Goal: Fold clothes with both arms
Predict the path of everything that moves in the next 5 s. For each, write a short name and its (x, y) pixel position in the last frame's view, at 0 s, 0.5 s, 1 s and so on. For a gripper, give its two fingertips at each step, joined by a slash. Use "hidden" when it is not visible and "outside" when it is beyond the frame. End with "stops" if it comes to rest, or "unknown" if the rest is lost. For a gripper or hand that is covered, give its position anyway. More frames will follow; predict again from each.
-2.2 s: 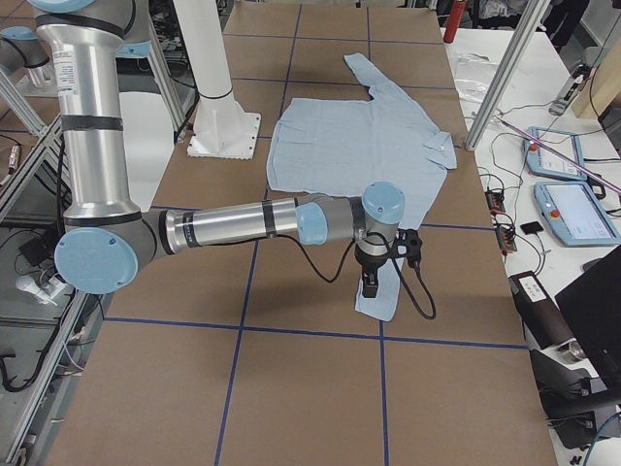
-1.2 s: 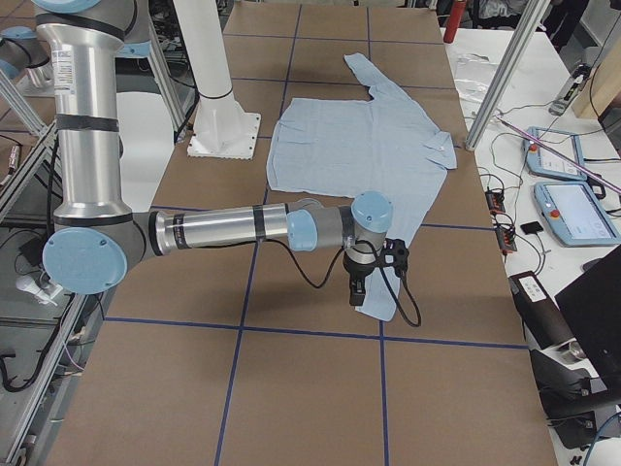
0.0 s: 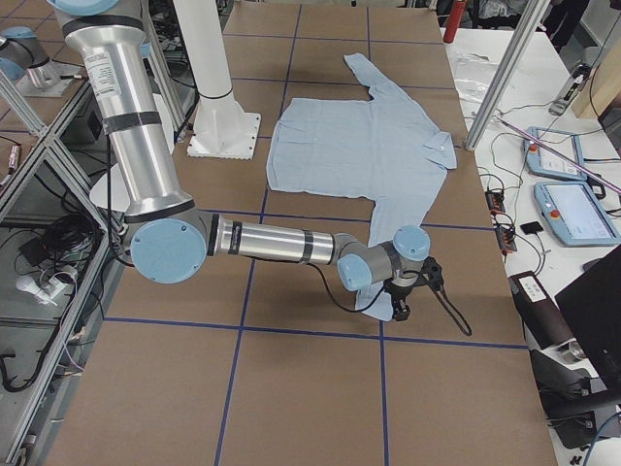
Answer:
light blue long-sleeved shirt: (366, 160) (366, 160) (366, 160) (366, 160) (365, 157) (364, 155) (363, 151) (362, 148) stops
robot's right gripper: (388, 292)/(395, 316) (385, 300)/(393, 322) (383, 309)/(390, 327) (387, 316)/(388, 319) (396, 283)/(396, 283) (385, 222)/(385, 222) (382, 167)/(382, 167) (393, 127)/(393, 127) (388, 105)/(388, 105) (385, 102)/(385, 102) (383, 101)/(382, 104)

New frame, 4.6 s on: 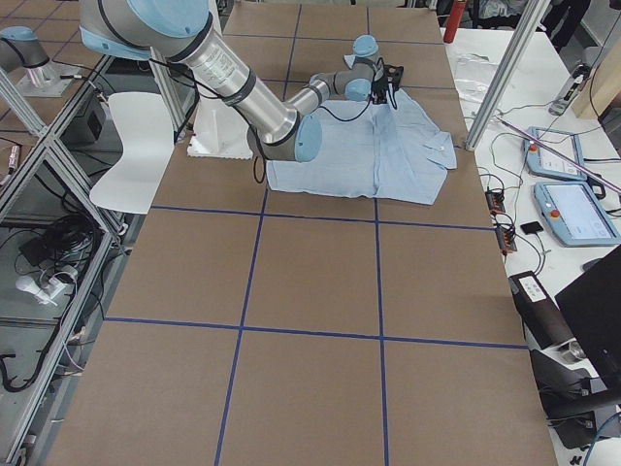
robot's left gripper: outside/(354, 5) (359, 1)/(353, 9) (362, 20)/(360, 27) (361, 42)/(361, 48) (357, 50)/(358, 55) (356, 52)/(357, 56) (358, 52)/(358, 56) (358, 53)/(359, 57) (358, 54)/(358, 57) (359, 56)/(359, 56) (369, 56)/(369, 56)
robot's right gripper: (385, 103)/(385, 103) (384, 97)/(381, 106) (384, 89)/(375, 107) (371, 104)/(361, 123) (372, 121)/(361, 141) (371, 125)/(360, 144) (371, 125)/(360, 144) (371, 125)/(360, 145) (370, 127)/(359, 146) (370, 127)/(359, 146) (372, 132)/(362, 152)

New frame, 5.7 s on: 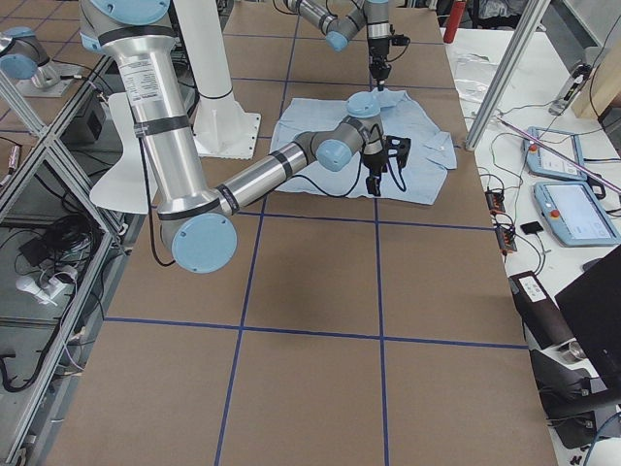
robot's left gripper: (381, 92)/(381, 92) (380, 123)/(380, 123) (379, 128)/(381, 129) (372, 115)/(382, 116) (356, 83)/(363, 82) (355, 73)/(361, 72) (356, 72)/(362, 71) (356, 72)/(363, 71) (356, 72)/(363, 71) (356, 72)/(363, 72) (338, 75)/(344, 77)
robot's right gripper: (384, 173)/(378, 195) (379, 190)/(374, 214) (378, 193)/(372, 217) (370, 186)/(363, 210) (334, 166)/(323, 186) (298, 165)/(285, 182) (286, 177)/(273, 192) (282, 180)/(270, 193) (278, 184)/(273, 190) (275, 187)/(275, 188) (270, 185)/(270, 185)

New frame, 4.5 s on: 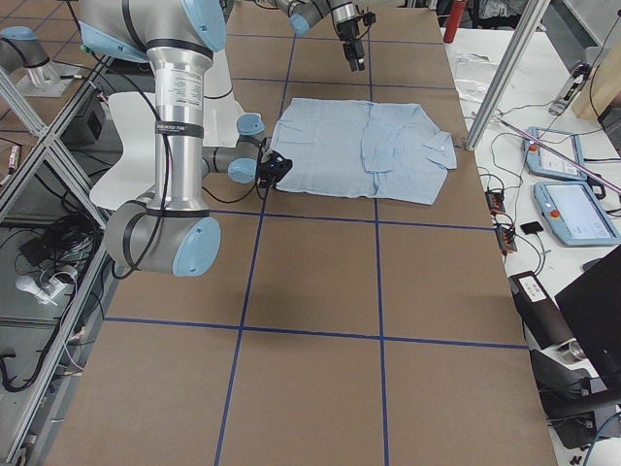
light blue long-sleeved shirt: (359, 149) (359, 149) (358, 149) (358, 149) (358, 149) (358, 149) (353, 148) (349, 147) (345, 146) (347, 145) (351, 145)
robot's left gripper: (356, 72)/(362, 72) (338, 75)/(344, 77) (308, 84)/(313, 89) (297, 92)/(300, 98) (293, 99)/(296, 104) (294, 101)/(295, 103) (294, 101)/(294, 101) (289, 95)/(289, 95) (272, 87)/(272, 87) (276, 77)/(276, 77) (306, 63)/(306, 63)
robot's right gripper: (275, 187)/(275, 188) (270, 185)/(270, 185) (266, 181)/(266, 181) (266, 180)/(266, 180) (266, 180)/(266, 180) (267, 178)/(267, 178) (267, 178)/(267, 178) (262, 174)/(261, 174) (254, 169)/(254, 169) (265, 158)/(265, 158) (288, 147)/(288, 148)

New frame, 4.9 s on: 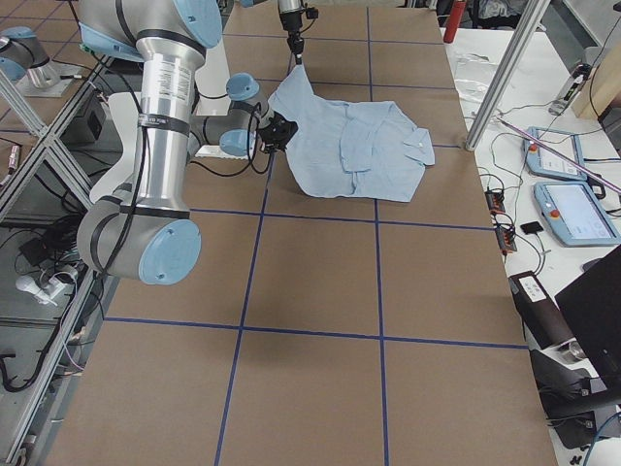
light blue long-sleeved shirt: (349, 145) (358, 146) (366, 147) (371, 148) (375, 149) (378, 149) stops
robot's left gripper: (301, 65)/(301, 65) (321, 56)/(321, 56) (348, 65)/(348, 65) (370, 70)/(370, 70) (381, 80)/(381, 80) (391, 88)/(391, 88) (396, 93)/(396, 93) (398, 95)/(398, 95) stops
robot's right gripper: (285, 150)/(285, 150) (300, 144)/(300, 144) (315, 147)/(315, 147) (345, 159)/(345, 159) (375, 166)/(375, 166) (392, 176)/(392, 176) (398, 182)/(398, 182) (403, 188)/(403, 188) (404, 191)/(404, 191) (405, 193)/(405, 193) (409, 185)/(403, 193)

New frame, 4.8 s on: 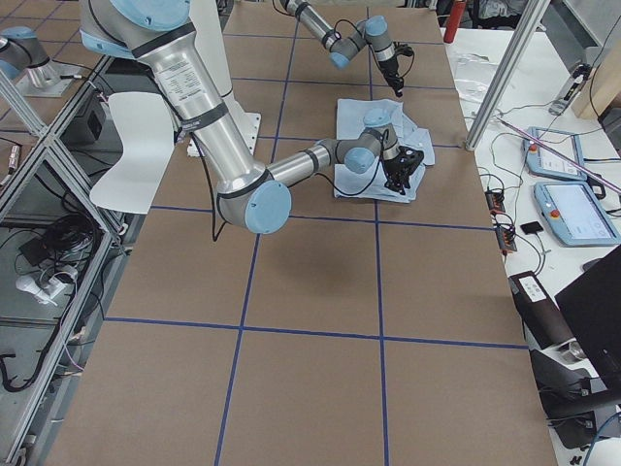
light blue long-sleeved shirt: (380, 150) (380, 150) (380, 150) (380, 150) (380, 150) (380, 150) (373, 152) (347, 160) (326, 166) (314, 168) (302, 170)
robot's left gripper: (400, 97)/(400, 97) (397, 90)/(404, 93) (395, 87)/(402, 90) (395, 86)/(402, 89) (395, 86)/(402, 89) (395, 86)/(402, 89) (395, 86)/(402, 89) (395, 85)/(402, 87) (385, 82)/(392, 83) (359, 88)/(366, 88) (328, 99)/(336, 102)
robot's right gripper: (407, 189)/(404, 194) (404, 178)/(395, 190) (365, 180)/(355, 193) (354, 183)/(344, 196) (349, 188)/(341, 199) (346, 191)/(342, 196) (338, 189)/(338, 189) (298, 177)/(298, 177) (240, 170)/(240, 170) (221, 159)/(216, 163) (267, 144)/(250, 160)

